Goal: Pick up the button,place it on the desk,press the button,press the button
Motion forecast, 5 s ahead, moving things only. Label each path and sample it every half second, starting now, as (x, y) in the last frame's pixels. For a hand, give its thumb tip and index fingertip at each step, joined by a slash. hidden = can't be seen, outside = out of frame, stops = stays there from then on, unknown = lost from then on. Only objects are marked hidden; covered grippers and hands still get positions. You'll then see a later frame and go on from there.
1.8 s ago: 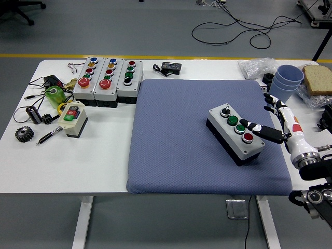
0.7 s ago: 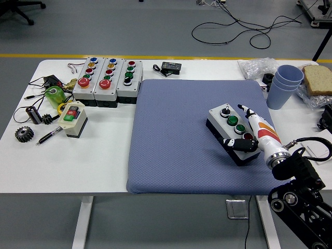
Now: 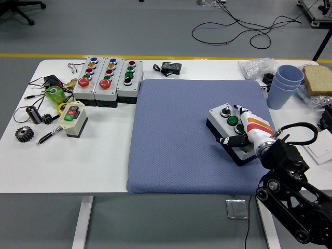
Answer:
grey button box with rotary switch: (236, 134) (236, 135) (237, 136) (238, 137) (240, 135) (226, 129) (205, 149) (200, 152) (199, 149) stops
white and black robot hand: (216, 140)/(234, 106) (219, 141)/(234, 108) (222, 142)/(234, 110) (226, 144)/(237, 113) (229, 144)/(240, 113) (220, 142)/(220, 107) (204, 164)/(190, 129) (200, 166)/(184, 132) (199, 163)/(183, 129) stops

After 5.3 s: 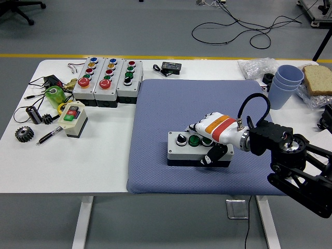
white and black robot hand: (201, 164)/(185, 130) (197, 163)/(179, 128) (190, 142)/(177, 100) (226, 144)/(225, 113) (227, 160)/(226, 133) (223, 163)/(224, 138) (220, 166)/(221, 141) (213, 162)/(215, 138) (204, 163)/(207, 139) (202, 160)/(205, 137) (208, 135)/(211, 117)

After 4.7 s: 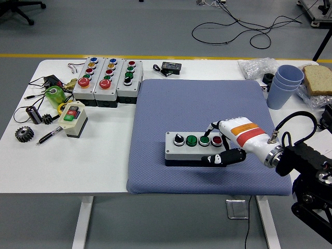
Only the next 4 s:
white and black robot hand: (202, 158)/(205, 136) (212, 119)/(215, 105) (225, 106)/(225, 98) (239, 101)/(237, 96) (243, 100)/(242, 95) (241, 102)/(240, 97) (245, 98)/(242, 93) (249, 94)/(246, 91) (253, 92)/(250, 89)

